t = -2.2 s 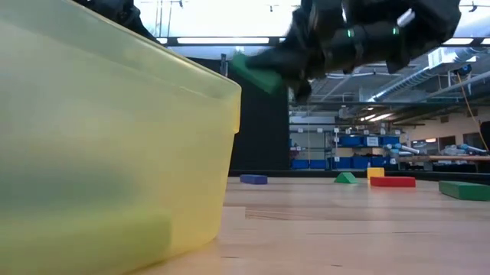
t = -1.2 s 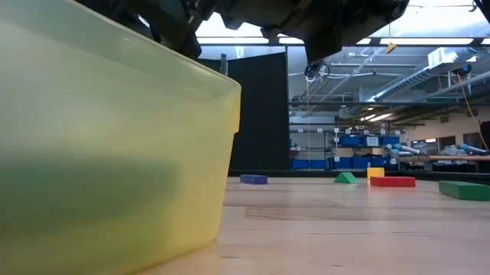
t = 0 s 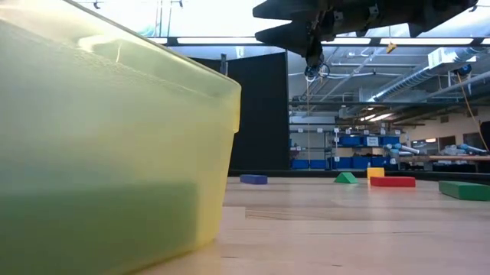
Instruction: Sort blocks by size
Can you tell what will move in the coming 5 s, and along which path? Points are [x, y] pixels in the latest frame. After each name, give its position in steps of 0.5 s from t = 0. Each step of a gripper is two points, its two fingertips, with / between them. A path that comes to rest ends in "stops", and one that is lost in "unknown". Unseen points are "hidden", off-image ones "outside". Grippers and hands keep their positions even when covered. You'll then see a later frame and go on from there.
robot's left gripper: outside outside outside outside outside outside [15, 89]/outside outside [128, 33]/[114, 12] [186, 30]/[182, 10] [165, 56]/[164, 44]
robot's right gripper: [253, 16]/[256, 39] [253, 17]/[255, 39] [253, 17]/[255, 39] [253, 17]/[255, 39] [253, 18]/[255, 39] [253, 18]/[255, 39] [253, 16]/[255, 37] [254, 19]/[255, 39] [255, 34]/[258, 51] [278, 111]/[287, 118] [268, 123]/[281, 129]

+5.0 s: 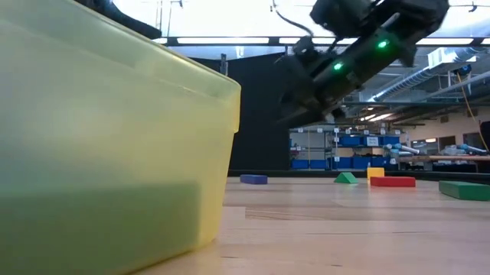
purple rectangular block: [253, 180] [253, 180] [255, 180] [258, 180] [259, 180] hidden hidden [164, 21] [171, 11] hidden [260, 164]
robot's right gripper: [268, 123]/[281, 129] [236, 144]/[254, 146] [246, 167]/[263, 167] [244, 181]/[262, 181] [251, 186]/[259, 186] [204, 129]/[211, 132] [159, 46]/[165, 56] [151, 18]/[154, 33] [150, 12]/[153, 30] [234, 149]/[242, 150] [234, 161]/[242, 164]

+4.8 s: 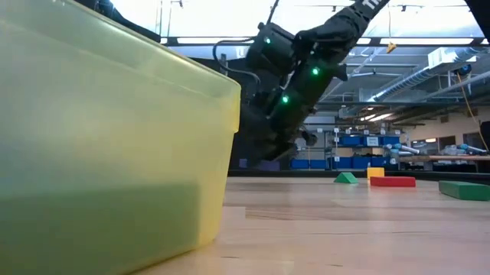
purple rectangular block: [260, 164] hidden hidden [175, 15] hidden hidden hidden hidden hidden hidden hidden
robot's left gripper: [163, 60]/[163, 48] [163, 61]/[163, 50] [163, 63]/[163, 52] [163, 59]/[163, 48] [163, 60]/[163, 49] [163, 59]/[163, 48] [163, 60]/[163, 49] [193, 83]/[195, 74] [282, 124]/[291, 120] [310, 142]/[325, 142] [303, 137]/[307, 141]
robot's right gripper: [250, 165]/[258, 166] [184, 99]/[190, 110] [161, 19]/[166, 40] outside/[171, 1] outside outside outside/[71, 53] [291, 11]/[310, 32] [369, 46]/[379, 66] [371, 45]/[379, 60] [371, 115]/[379, 120]

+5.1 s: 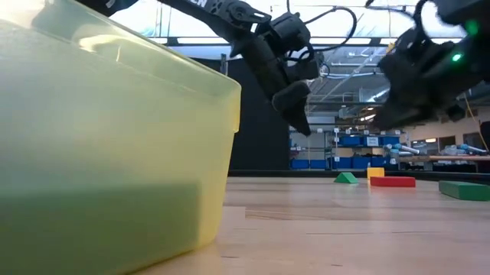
robot's left gripper: [301, 135]/[307, 139] [292, 129]/[296, 128] [300, 127]/[303, 133] [294, 125]/[296, 123] [240, 74]/[241, 64] [209, 72]/[209, 59] [207, 74]/[206, 61] [196, 50]/[194, 35] [166, 20]/[163, 4] [161, 14]/outside [161, 14]/outside
robot's right gripper: [371, 127]/[379, 130] [369, 138]/[370, 139] [392, 130]/[392, 135] [468, 60]/[448, 75] outside outside outside outside/[465, 168] [188, 83]/[194, 85] [145, 101]/[154, 106] [136, 101]/[156, 112]

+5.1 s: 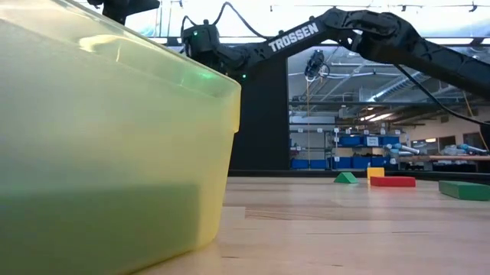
red rectangular block: [393, 182] [393, 182] [393, 182] [393, 182] [380, 182] [309, 181] [224, 180] [224, 180] [224, 180] hidden hidden
robot's left gripper: [161, 14]/outside [161, 25]/[159, 9] [193, 84]/[198, 76] [199, 92]/[205, 84] [201, 89]/[207, 80] [201, 89]/[206, 81] [204, 123]/[206, 122] [219, 165]/[212, 172] [217, 188]/[212, 194] [229, 153]/[226, 153] [105, 81]/[70, 64]
robot's right gripper: [139, 99]/[160, 109] [183, 96]/[199, 102] [296, 122]/[309, 127] [394, 152]/[404, 152] [429, 178]/[430, 178] [350, 168]/[351, 168] [335, 139]/[335, 139] [330, 133]/[330, 133] [326, 130]/[326, 130] [315, 119]/[316, 119] [299, 96]/[299, 97]

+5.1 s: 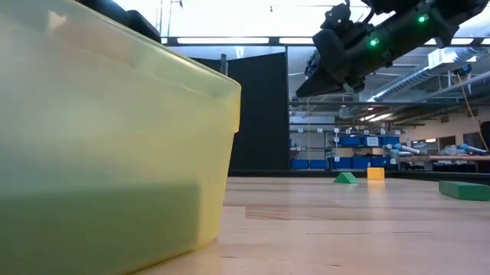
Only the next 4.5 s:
green triangular block: [346, 178] [346, 178] [346, 178] [346, 178] [298, 178] [266, 177] stops
robot's left gripper: [97, 89]/[63, 72] [144, 86]/[49, 21] [229, 86]/[236, 79] [196, 107]/[202, 114] [189, 118]/[194, 125] [226, 149]/[236, 152] [253, 169]/[274, 167] [248, 187]/[279, 184] [249, 192]/[273, 191] [255, 192]/[271, 191]
robot's right gripper: [297, 95]/[298, 95] [298, 94]/[299, 94] [345, 126]/[346, 126] [369, 177]/[369, 177] [298, 158]/[298, 158] [286, 96]/[287, 97] [300, 53]/[300, 54] stops

